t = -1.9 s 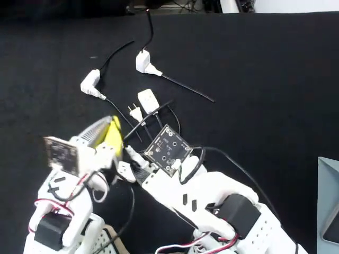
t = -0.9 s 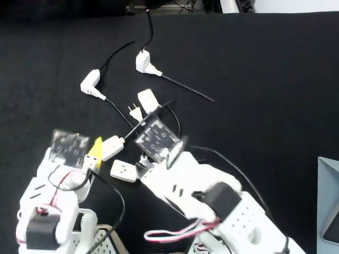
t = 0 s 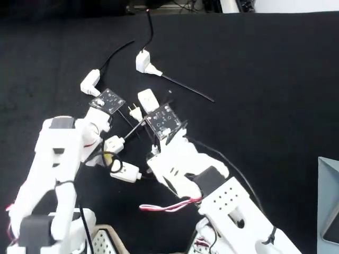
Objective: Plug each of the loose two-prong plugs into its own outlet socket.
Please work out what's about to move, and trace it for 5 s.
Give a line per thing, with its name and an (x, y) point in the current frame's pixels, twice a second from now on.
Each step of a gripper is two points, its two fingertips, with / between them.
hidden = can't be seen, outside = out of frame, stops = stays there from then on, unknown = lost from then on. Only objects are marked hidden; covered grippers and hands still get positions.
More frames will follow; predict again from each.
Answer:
white outlet socket with black cord: (112, 147) (120, 141) (122, 140) (122, 140) (121, 139) (120, 138) (118, 137) (116, 136) (114, 136) hidden hidden
white two-prong plug with black cord: (155, 152) (157, 153) (156, 150) (154, 147) (154, 147) (154, 147) (155, 148) (144, 145) (125, 139) (113, 133) (108, 131)
left gripper: (110, 159)/(97, 161) (121, 152)/(112, 154) (117, 146)/(111, 149) (116, 145)/(112, 149) (121, 147)/(116, 151) (118, 148)/(113, 150) (115, 147)/(109, 149) (97, 146)/(91, 150) (70, 145)/(62, 153) (67, 153)/(62, 162) (68, 158)/(65, 167)
right gripper: (160, 152)/(150, 159) (161, 153)/(152, 160) (160, 150)/(150, 157) (158, 147)/(149, 153) (158, 147)/(149, 153) (159, 147)/(149, 154) (159, 147)/(149, 154) (149, 144)/(139, 151) (132, 139)/(123, 146) (120, 134)/(112, 141) (116, 133)/(107, 140)

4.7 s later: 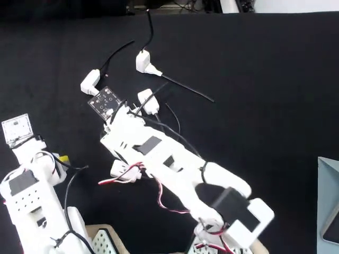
white outlet socket with black cord: hidden hidden hidden hidden hidden hidden hidden (122, 139) (122, 139) (122, 137) (109, 99)
white two-prong plug with black cord: (108, 131) (107, 131) (106, 132) (105, 133) hidden hidden hidden (117, 141) (117, 141) hidden hidden
left gripper: (68, 158)/(65, 167) (68, 158)/(65, 167) (68, 158)/(65, 167) (68, 158)/(65, 168) (68, 158)/(65, 168) (72, 158)/(68, 168) (92, 160)/(83, 168) (111, 162)/(97, 168) (126, 155)/(108, 161) (127, 147)/(114, 145) (114, 115)/(102, 113)
right gripper: (116, 132)/(108, 140) (115, 133)/(107, 140) (115, 134)/(106, 141) (114, 134)/(105, 142) (117, 136)/(108, 144) (127, 137)/(117, 146) (160, 134)/(149, 141) (193, 131)/(182, 135) (201, 128)/(190, 132) stops

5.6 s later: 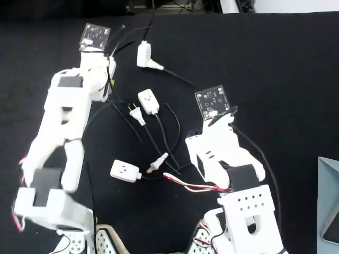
white outlet socket with black cord: (109, 69) (112, 80) stops
white two-prong plug with black cord: (157, 163) (157, 163) (157, 163) (157, 163) (157, 163) (157, 163) (158, 162) (163, 156) (166, 151) hidden (167, 169)
joined white plug and socket: (148, 57) (154, 51) stops
left gripper: (114, 83)/(103, 81) (115, 85)/(103, 88) (106, 91)/(92, 97) (83, 125)/(74, 137) (80, 146)/(74, 158) (81, 148)/(76, 161) stops
right gripper: (201, 131)/(190, 134) (201, 131)/(190, 135) (200, 132)/(188, 137) (176, 139)/(165, 146) (164, 148)/(149, 155) (163, 155)/(149, 161) (164, 156)/(153, 162) (166, 152)/(158, 157) (171, 154)/(163, 160) (173, 166)/(164, 172) (170, 163)/(161, 170)

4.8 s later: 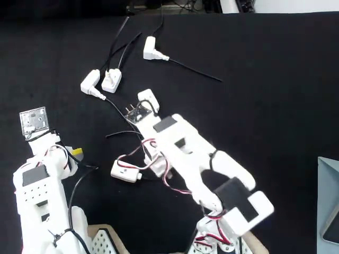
white two-prong plug with black cord: (168, 171) (166, 165) (165, 164) (161, 161) (161, 159) (157, 148) (153, 136) (148, 130) (138, 143) (134, 154) (140, 157)
left gripper: (82, 150)/(76, 162) (82, 151)/(76, 164) (82, 151)/(76, 164) (82, 151)/(76, 164) (82, 150)/(76, 162) (81, 144)/(75, 156) (81, 138)/(75, 150) (83, 131)/(77, 142) (96, 121)/(90, 124) (116, 123)/(111, 123) (130, 132)/(126, 131)
right gripper: (171, 166)/(162, 173) (169, 159)/(159, 166) (168, 159)/(158, 165) (166, 156)/(155, 161) (164, 153)/(156, 159) (161, 145)/(152, 150) (158, 136)/(149, 142) (154, 132)/(144, 138) (144, 144)/(135, 151) (141, 153)/(132, 161) (145, 156)/(136, 164)

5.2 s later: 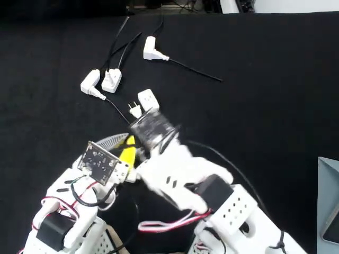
white two-prong plug with black cord: (143, 157) (174, 136) (196, 123) (204, 122) (224, 122) (224, 122) (224, 122) (223, 122) (220, 122) stops
white outlet socket with black cord: (126, 171) (126, 171) (126, 171) (126, 171) (126, 171) (121, 162) (116, 152) (109, 147) (106, 144) (107, 146) (117, 147)
left gripper: (133, 135)/(129, 134) (117, 126)/(111, 130) (115, 134)/(105, 138) (132, 168)/(117, 167) (134, 188)/(125, 188) (132, 171)/(122, 172) (129, 153)/(118, 156) (125, 149)/(111, 143) (119, 140)/(104, 136) (119, 147)/(107, 145) (128, 150)/(118, 151)
right gripper: (148, 156)/(139, 164) (179, 136)/(169, 140) (200, 123)/(190, 126) (207, 122)/(197, 125) (225, 122)/(215, 123) (225, 122)/(215, 123) (225, 122)/(215, 123) (225, 122)/(215, 123) (222, 122)/(212, 124) stops

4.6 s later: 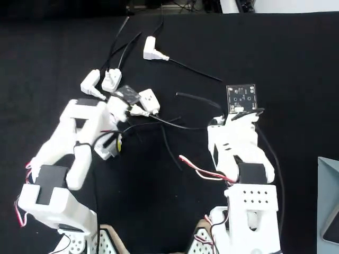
white two-prong plug with black cord: (218, 122) (218, 122) (218, 122) (188, 134) (144, 148) (125, 153) (121, 153) (117, 153) (118, 152) (118, 156) hidden
white outlet socket with black cord: (108, 146) (120, 147) (124, 158) (124, 158) (124, 158) (124, 158) (122, 158) (121, 158) (122, 158) hidden hidden
left gripper: (119, 149)/(108, 147) (131, 150)/(121, 152) (134, 155)/(120, 151) (91, 146)/(81, 154) (59, 151)/(59, 165) (53, 154)/(56, 169) (52, 154)/(56, 169) (52, 154)/(56, 169) (52, 154)/(56, 169) (52, 154)/(56, 169) (53, 151)/(56, 168)
right gripper: (220, 122)/(210, 124) (220, 122)/(210, 124) (220, 122)/(210, 124) (190, 134)/(181, 138) (148, 147)/(139, 154) (130, 152)/(122, 159) (127, 152)/(119, 160) (124, 152)/(115, 160) (125, 152)/(117, 159) (125, 156)/(117, 164) (126, 162)/(119, 170)

